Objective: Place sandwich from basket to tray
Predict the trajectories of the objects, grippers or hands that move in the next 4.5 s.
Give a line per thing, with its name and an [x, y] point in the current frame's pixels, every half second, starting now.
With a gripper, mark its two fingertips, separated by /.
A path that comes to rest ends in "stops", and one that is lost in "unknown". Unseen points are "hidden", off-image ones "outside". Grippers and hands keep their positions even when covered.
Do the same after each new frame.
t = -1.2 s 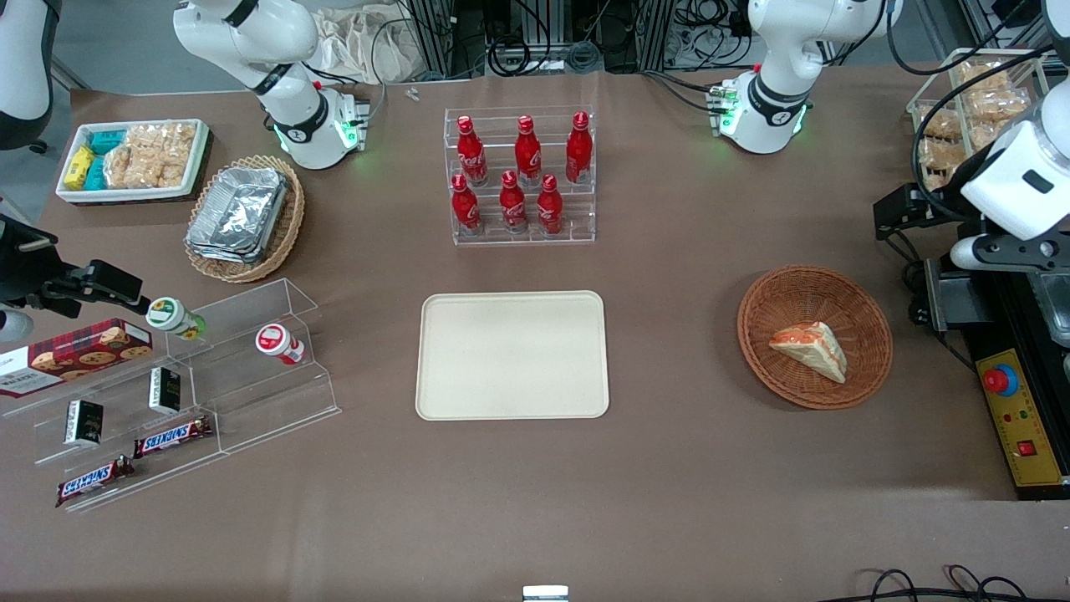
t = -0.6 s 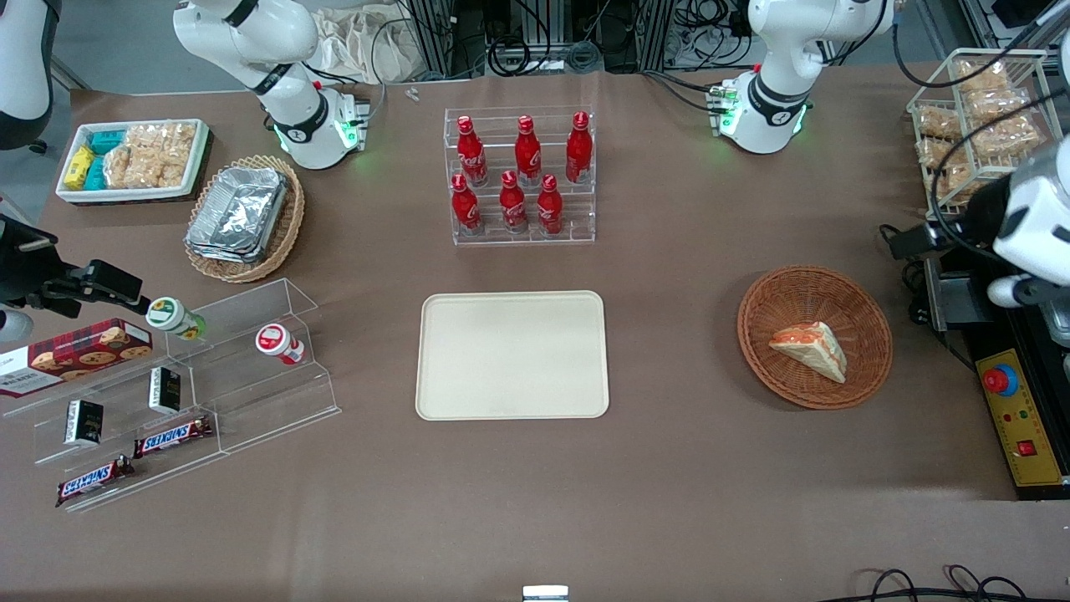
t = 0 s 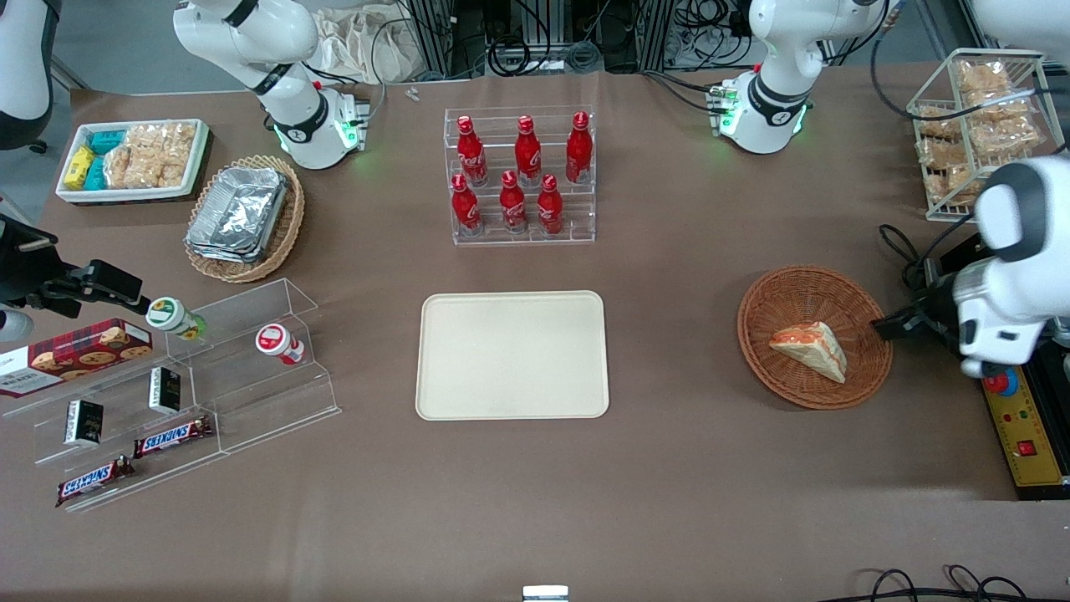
triangular sandwich: [813, 350] [813, 350] [813, 347] [756, 319] [684, 285] [594, 350] hidden hidden [578, 358] [578, 358]
gripper: [873, 330]/[913, 301] [812, 361]/[837, 326] [805, 358]/[820, 334] [834, 305]/[844, 296] [684, 291]/[695, 288] [593, 331]/[603, 332] [569, 349]/[590, 350] [570, 359]/[617, 361] [684, 330]/[744, 324] [831, 250]/[901, 254]

